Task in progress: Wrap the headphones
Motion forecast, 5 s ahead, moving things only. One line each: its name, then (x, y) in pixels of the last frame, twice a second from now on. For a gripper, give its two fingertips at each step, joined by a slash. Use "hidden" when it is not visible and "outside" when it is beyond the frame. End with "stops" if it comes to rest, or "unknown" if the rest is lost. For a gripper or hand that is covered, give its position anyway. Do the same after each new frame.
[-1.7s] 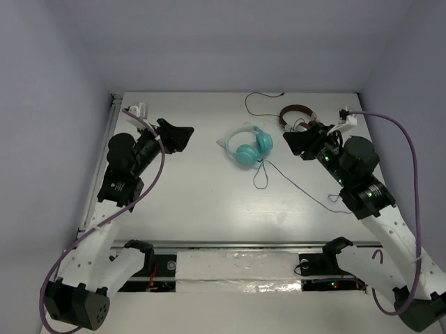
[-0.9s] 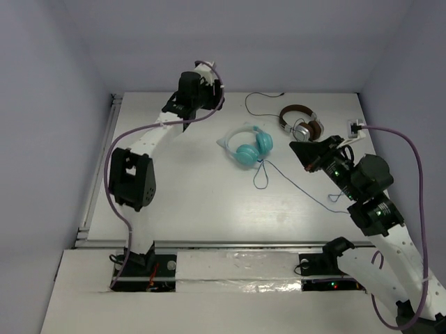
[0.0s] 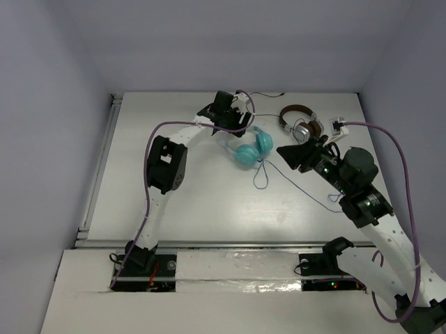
teal cat-ear headphones: (247, 145) (249, 145) (251, 144) (236, 119) (222, 97) (218, 92) (215, 79) (209, 63) (203, 69) (205, 94) (215, 114)
blue headphone cable: (305, 188) (305, 188) (305, 188) (305, 182) (304, 177) (302, 175) (301, 171) (296, 164) (293, 162) (287, 171) (274, 182)
robot's left gripper: (232, 126)/(244, 133) (229, 130)/(239, 137) (234, 133)/(236, 135) (220, 132)/(223, 133) (188, 86)/(191, 86) (189, 82)/(192, 82) (184, 70)/(187, 70) (176, 56)/(179, 56) (170, 56)/(173, 56) (176, 112)/(178, 111) (193, 118)/(196, 117)
robot's right gripper: (278, 148)/(282, 147) (276, 148)/(280, 147) (276, 149)/(277, 149) (269, 150)/(269, 150) (260, 148)/(265, 147) (248, 149)/(260, 144) (247, 153)/(258, 150) (250, 169)/(259, 168) (259, 181)/(260, 181) (256, 176)/(256, 176) (209, 184)/(209, 184)

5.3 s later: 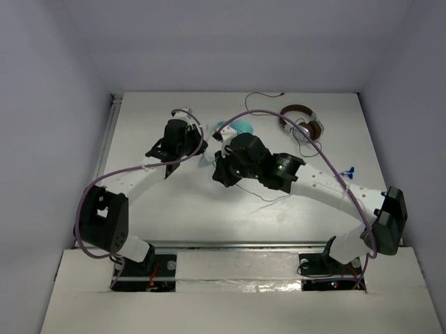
teal cat-ear headphones: (228, 143) (238, 163) (242, 177) (242, 176) (242, 174) (236, 164) (229, 143) (220, 119) (206, 95) (200, 77) (200, 95)
blue headphone cable: (279, 185) (282, 186) (281, 181) (280, 180) (280, 180) (276, 174) (270, 163) (263, 159) (252, 152) (247, 148) (242, 157)
robot's left gripper: (204, 144)/(207, 143) (215, 158)/(218, 158) (220, 167)/(223, 167) (220, 160)/(222, 161) (229, 166)/(231, 167) (214, 147)/(216, 148) (207, 130)/(210, 130) (193, 107)/(195, 107) (179, 91)/(181, 91) (172, 80)/(174, 79) (153, 94)/(155, 92)
robot's right gripper: (212, 177)/(212, 177) (237, 159)/(237, 159) (249, 148)/(249, 148) (262, 146)/(262, 146) (270, 147)/(270, 147) (254, 150)/(254, 150) (235, 162)/(235, 162) (232, 175)/(234, 174) (235, 188)/(238, 186) (235, 198)/(238, 197) (219, 215)/(219, 215)

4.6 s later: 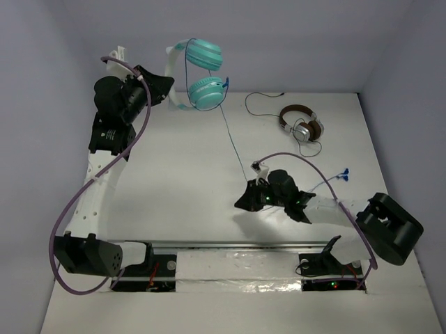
teal cat-ear headphones: (197, 74) (201, 101) (204, 127) (214, 156) (228, 182) (234, 189) (229, 174) (225, 155) (222, 132) (221, 109) (211, 101)
blue headphone cable: (245, 148) (241, 159) (237, 170) (241, 179) (250, 182) (254, 181) (250, 177) (246, 172) (242, 160) (240, 145) (229, 142)
robot's left gripper: (169, 79)/(171, 78) (151, 102)/(153, 100) (163, 127)/(166, 126) (194, 165)/(197, 165) (199, 179)/(202, 179) (212, 179)/(215, 179) (202, 156)/(205, 156) (201, 144)/(204, 145) (203, 124)/(206, 125) (194, 95)/(197, 96) (182, 88)/(184, 88)
robot's right gripper: (234, 205)/(234, 205) (215, 214)/(215, 214) (219, 196)/(219, 196) (243, 165)/(243, 165) (249, 147)/(249, 147) (260, 138)/(260, 138) (265, 142)/(265, 142) (248, 159)/(248, 159) (229, 171)/(231, 171) (232, 186)/(236, 185) (238, 191)/(242, 190)

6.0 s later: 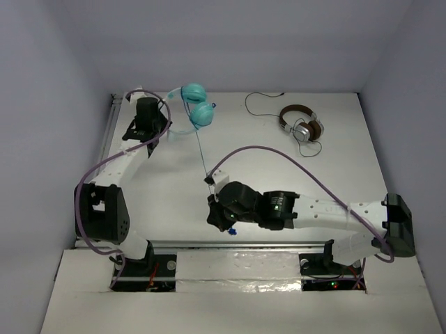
teal cat-ear headphones: (189, 110) (222, 168) (233, 188) (243, 195) (246, 196) (237, 185) (228, 176) (216, 177) (220, 175) (214, 157) (215, 156)
blue headphone cable: (202, 154) (227, 178) (240, 182) (248, 186) (249, 193) (241, 188) (232, 181) (222, 182) (224, 178) (226, 161) (224, 161)
robot's left gripper: (164, 121)/(166, 119) (191, 166)/(194, 166) (203, 181)/(206, 182) (215, 186)/(218, 187) (218, 183)/(221, 183) (215, 169)/(218, 169) (205, 153)/(208, 153) (198, 155)/(201, 156) (204, 147)/(206, 148) (199, 130)/(201, 130) (197, 133)/(199, 133)
robot's right gripper: (207, 218)/(207, 218) (218, 185)/(218, 185) (245, 154)/(245, 154) (256, 137)/(256, 137) (263, 151)/(263, 151) (248, 161)/(248, 161) (243, 162)/(243, 162) (246, 148)/(246, 148) (244, 157)/(250, 156) (251, 161)/(264, 160) (248, 158)/(255, 158)

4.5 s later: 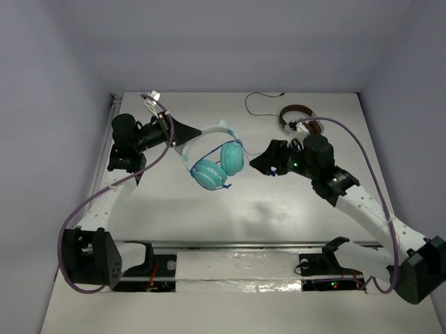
teal cat-ear headphones: (214, 157) (215, 156) (213, 139) (214, 138) (214, 137) (218, 137) (219, 136) (221, 134) (221, 129) (220, 129) (220, 135)
blue headphone cable: (226, 161) (224, 161) (224, 144) (218, 143) (214, 146) (217, 148) (219, 143) (224, 144) (224, 143) (224, 146) (224, 152)
robot's left gripper: (199, 131)/(201, 131) (198, 134)/(199, 133) (192, 117)/(194, 116) (191, 117)/(193, 116) (190, 117)/(192, 116) (195, 116)/(197, 115) (195, 113)/(197, 112) (196, 111)/(198, 110) (194, 107)/(197, 106) (189, 121)/(192, 119) (187, 130)/(190, 127)
robot's right gripper: (250, 162)/(263, 161) (247, 157)/(255, 158) (246, 167)/(253, 164) (244, 163)/(252, 161) (236, 166)/(245, 160) (230, 168)/(235, 163) (229, 164)/(236, 158) (230, 165)/(233, 162) (228, 171)/(228, 171) (217, 187)/(217, 187) (216, 188)/(216, 188)

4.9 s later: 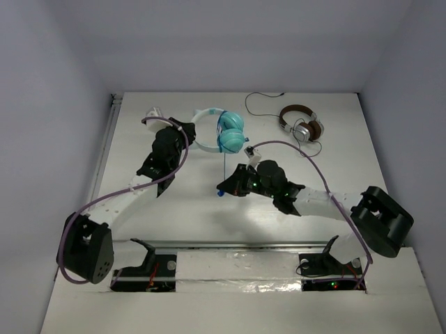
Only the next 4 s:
teal cat-ear headphones: (219, 130) (224, 157) (225, 167) (226, 169) (229, 175) (234, 184) (240, 178) (254, 174) (257, 173)
blue headphone cable: (223, 148) (226, 165) (227, 172) (228, 172) (230, 178) (236, 191) (241, 183) (254, 177) (256, 175)
robot's left gripper: (188, 125)/(191, 123) (196, 149)/(200, 147) (198, 162)/(201, 161) (200, 168)/(203, 167) (202, 172)/(205, 171) (204, 178)/(208, 177) (212, 167)/(215, 166) (234, 158)/(238, 158) (222, 154)/(240, 151)
robot's right gripper: (216, 188)/(216, 188) (213, 184)/(213, 184) (215, 180)/(215, 180) (219, 178)/(219, 178) (219, 174)/(223, 176) (219, 167)/(225, 170) (272, 151)/(272, 151) (295, 167)/(295, 167) (289, 164)/(302, 168)

